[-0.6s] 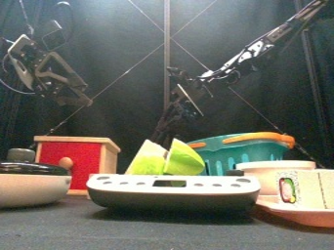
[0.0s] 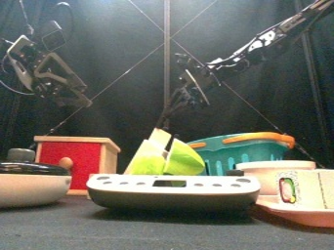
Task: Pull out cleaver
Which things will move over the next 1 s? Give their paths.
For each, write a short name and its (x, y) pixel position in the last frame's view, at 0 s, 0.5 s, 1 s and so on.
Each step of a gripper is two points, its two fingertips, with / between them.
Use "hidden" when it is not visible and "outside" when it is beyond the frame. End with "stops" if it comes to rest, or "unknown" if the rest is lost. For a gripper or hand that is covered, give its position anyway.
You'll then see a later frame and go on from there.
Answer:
toy cleaver with pale blade and dark handle: (158, 139) (167, 126) (174, 114)
robot's right gripper: (165, 109)/(168, 111) (175, 96)/(178, 99) (186, 83)/(188, 87)

